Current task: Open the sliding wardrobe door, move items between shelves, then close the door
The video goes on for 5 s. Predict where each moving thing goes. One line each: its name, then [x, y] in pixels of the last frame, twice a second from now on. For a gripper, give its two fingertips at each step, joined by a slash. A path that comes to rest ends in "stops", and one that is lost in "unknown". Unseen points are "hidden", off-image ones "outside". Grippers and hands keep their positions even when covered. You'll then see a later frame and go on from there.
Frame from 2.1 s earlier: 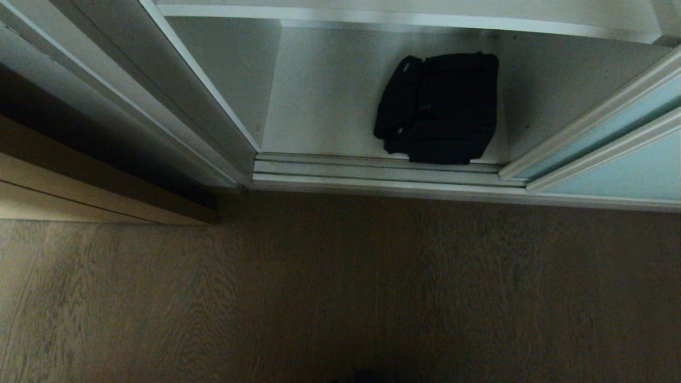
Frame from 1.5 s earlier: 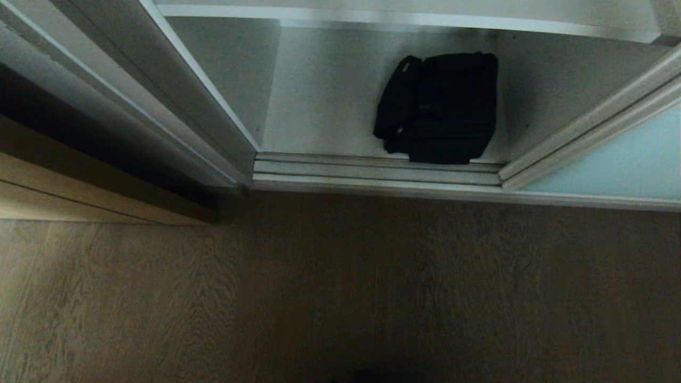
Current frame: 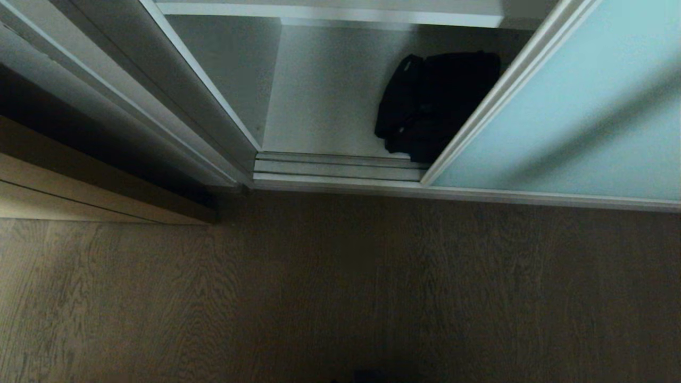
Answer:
light blue frosted sliding door: [583, 112] [576, 108] [571, 105] [572, 106] [571, 106] [565, 105] [559, 104] [542, 102] [493, 95] [447, 88] [430, 85]

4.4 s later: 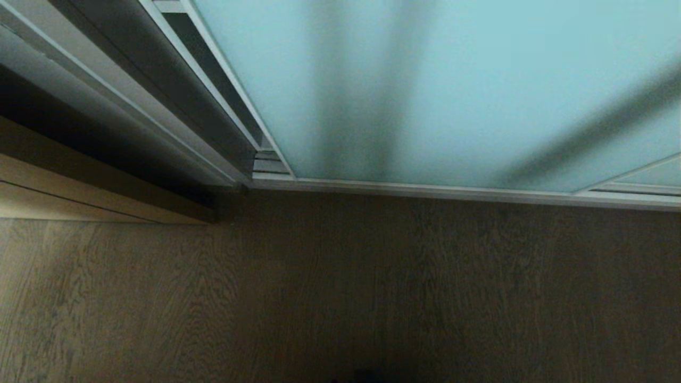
light blue frosted sliding door: [451, 88] [432, 86] [420, 84] stops

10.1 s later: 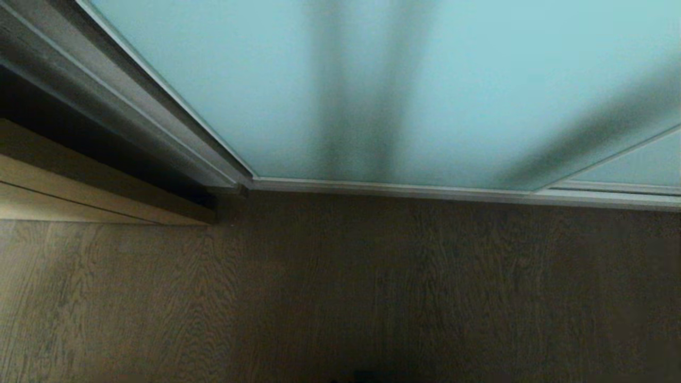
light blue frosted sliding door: [417, 83] [420, 84] [429, 85] [457, 89] [495, 95] [531, 100] [561, 105] [581, 112] [592, 124] [603, 136] [612, 146]

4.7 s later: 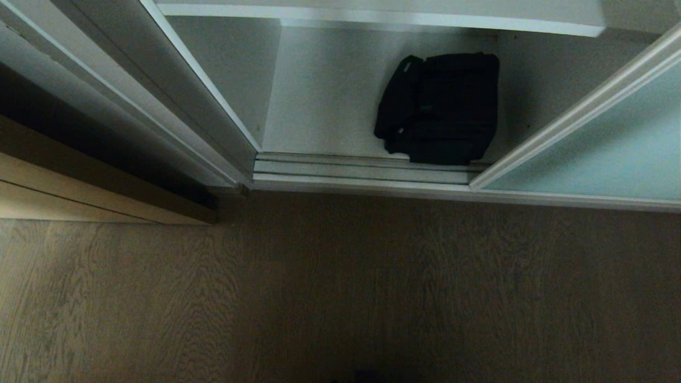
light blue frosted sliding door: [609, 141] [614, 150] [618, 154] [630, 166] [642, 172] [642, 172] [643, 172] [643, 172] [643, 172] [645, 193] [646, 201]

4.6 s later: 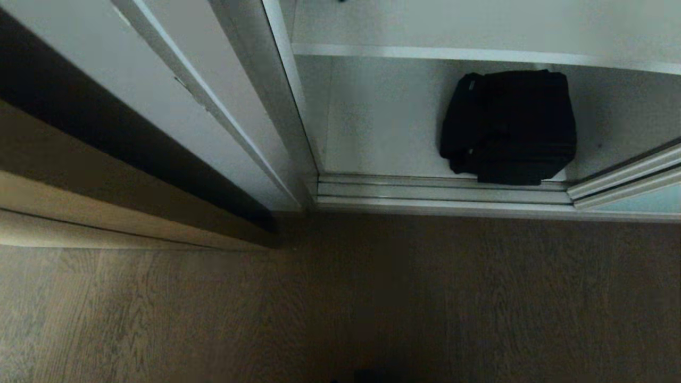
light blue frosted sliding door: [646, 197] [646, 202] [647, 207] stops
robot's right gripper: outside outside outside outside outside [653, 359]/[655, 360] [603, 335]/[605, 336] [584, 266]/[585, 267] [573, 222]/[588, 234] [568, 192]/[587, 210] [560, 182]/[581, 197]

